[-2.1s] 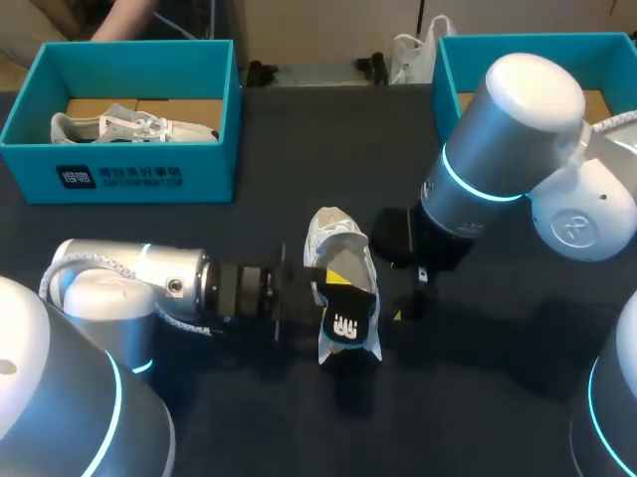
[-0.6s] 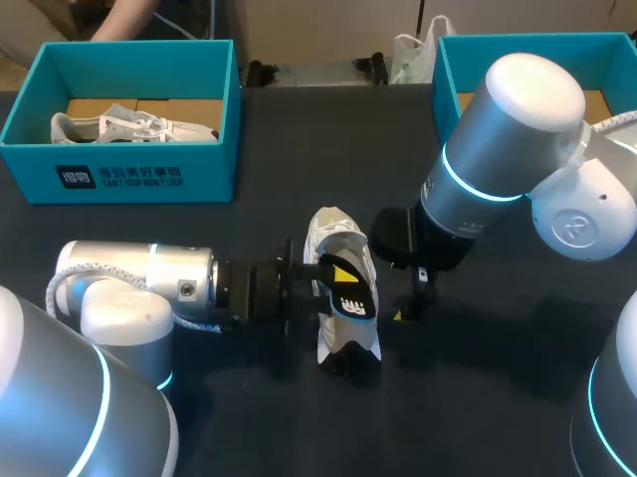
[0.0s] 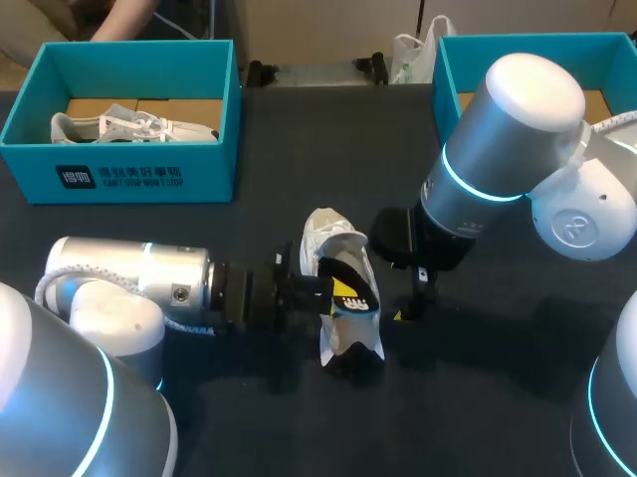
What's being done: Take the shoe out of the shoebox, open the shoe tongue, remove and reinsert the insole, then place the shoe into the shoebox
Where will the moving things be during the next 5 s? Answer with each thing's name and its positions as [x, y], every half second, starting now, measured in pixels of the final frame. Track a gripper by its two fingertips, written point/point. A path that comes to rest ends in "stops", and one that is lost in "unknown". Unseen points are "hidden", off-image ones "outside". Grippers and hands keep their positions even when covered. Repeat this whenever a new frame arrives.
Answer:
black insole: [349, 286] [347, 278] [348, 277] [347, 276] [348, 273] [347, 273] [346, 274] [344, 275] [342, 276] stops
robot's left gripper: [355, 298]/[354, 301] [354, 290]/[353, 293] [356, 285]/[355, 298] [354, 294]/[354, 297] [358, 285]/[357, 291] [364, 293]/[363, 297] [360, 292]/[360, 295] [355, 287]/[352, 305] [348, 296]/[345, 306] [357, 293]/[352, 306] [341, 280]/[328, 304]
robot's right gripper: [401, 319]/[398, 272] [401, 319]/[398, 272] [401, 319]/[398, 272] [401, 319]/[398, 272] [401, 319]/[398, 272] [401, 319]/[398, 272] [401, 319]/[398, 272] [401, 319]/[398, 272] [401, 319]/[398, 272] [401, 319]/[398, 272] [408, 306]/[404, 260]

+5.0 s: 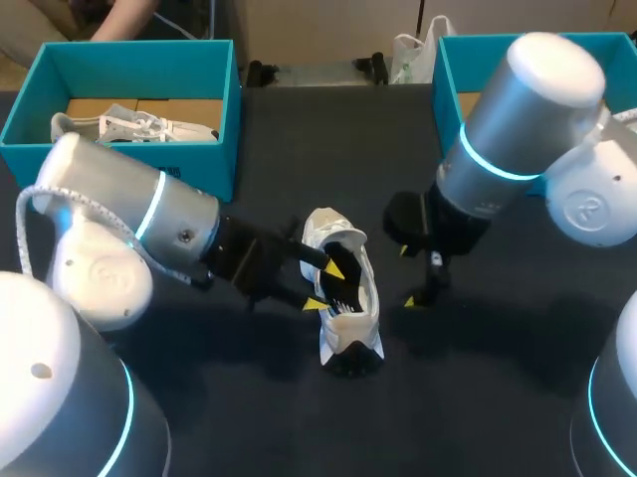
robot's left gripper: [340, 280]/[327, 303] [315, 275]/[297, 295] [283, 268]/[271, 275] [272, 262]/[271, 262] [283, 251]/[282, 251] [301, 243]/[301, 243] [328, 251]/[327, 251] [328, 275]/[327, 275] [327, 300]/[326, 299] [325, 308]/[324, 308] [337, 307]/[336, 307]
robot's right gripper: [412, 306]/[408, 260] [465, 301]/[462, 256] [474, 301]/[470, 256] [487, 298]/[486, 253] [536, 300]/[538, 255] stops

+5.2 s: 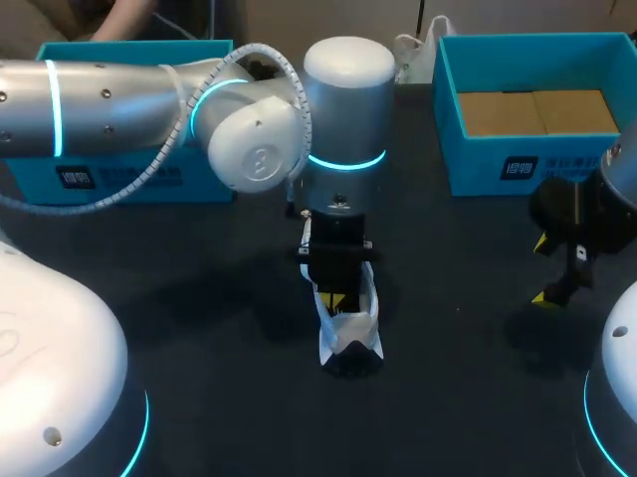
robot's left gripper: [331, 303]/[330, 303] [324, 307]/[323, 307] [331, 304]/[330, 304] [340, 315]/[339, 315] [347, 321]/[347, 321] [346, 303]/[345, 303] [349, 296]/[341, 297] [367, 293]/[321, 301] [370, 283]/[317, 292] [366, 275]/[312, 283] [364, 249]/[312, 261]

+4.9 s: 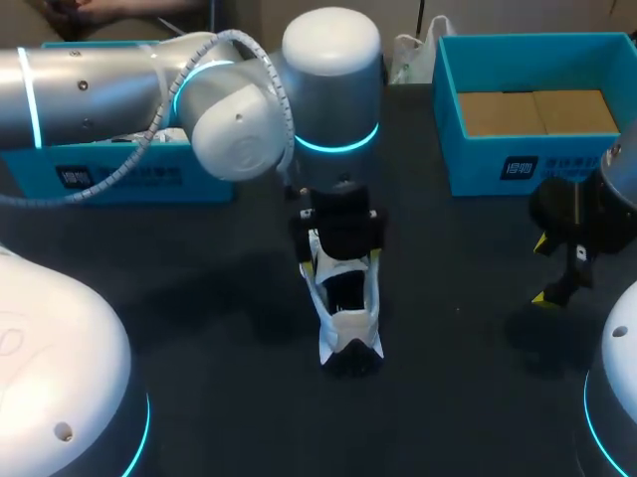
robot's left gripper: [365, 256]/[313, 267] [358, 214]/[307, 227] [336, 188]/[309, 194] [330, 211]/[311, 215] [340, 260]/[321, 263] [344, 273]/[326, 275] [351, 252]/[326, 259] [355, 236]/[303, 260] [338, 241]/[300, 278] [338, 263]/[325, 305] [342, 292]/[347, 341]

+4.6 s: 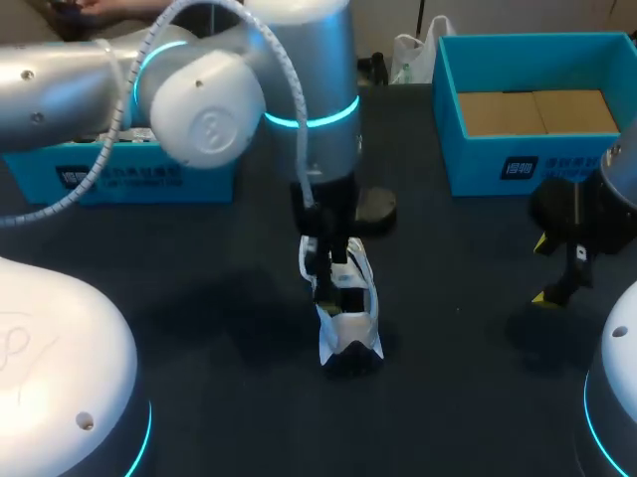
white sneaker: [342, 288] [342, 288] [342, 288] [342, 288] [342, 288] [339, 271] [327, 229] [304, 167] [282, 104] [258, 70] [187, 30]
robot's left gripper: [339, 267]/[332, 311] [343, 297]/[349, 347] [348, 319]/[355, 369] [351, 330]/[361, 380] [353, 339]/[360, 367] [354, 344]/[356, 353] [340, 291]/[342, 300] [306, 217]/[306, 225] [271, 140]/[272, 147] [262, 127]/[262, 134] [176, 66]/[176, 71]

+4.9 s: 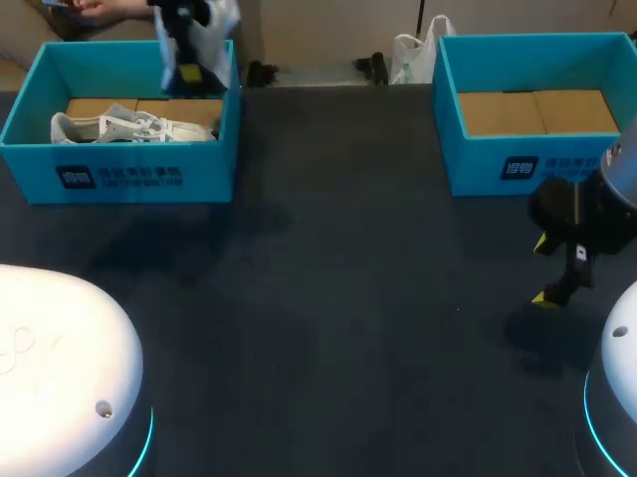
white sneaker: [201, 34] [133, 14] [117, 8] [95, 6] [81, 6] [83, 7] [92, 10] [105, 23] [114, 31] [121, 44] [125, 53]
robot's left gripper: [192, 73]/[192, 79] [119, 40]/[119, 45] [114, 34]/[114, 39] [82, 23]/[81, 28] [49, 20]/[44, 24] [42, 21]/[35, 25] [32, 24]/[23, 27] [28, 29]/[19, 29] [32, 29]/[23, 29] [47, 51]/[38, 50] [47, 48]/[39, 47]

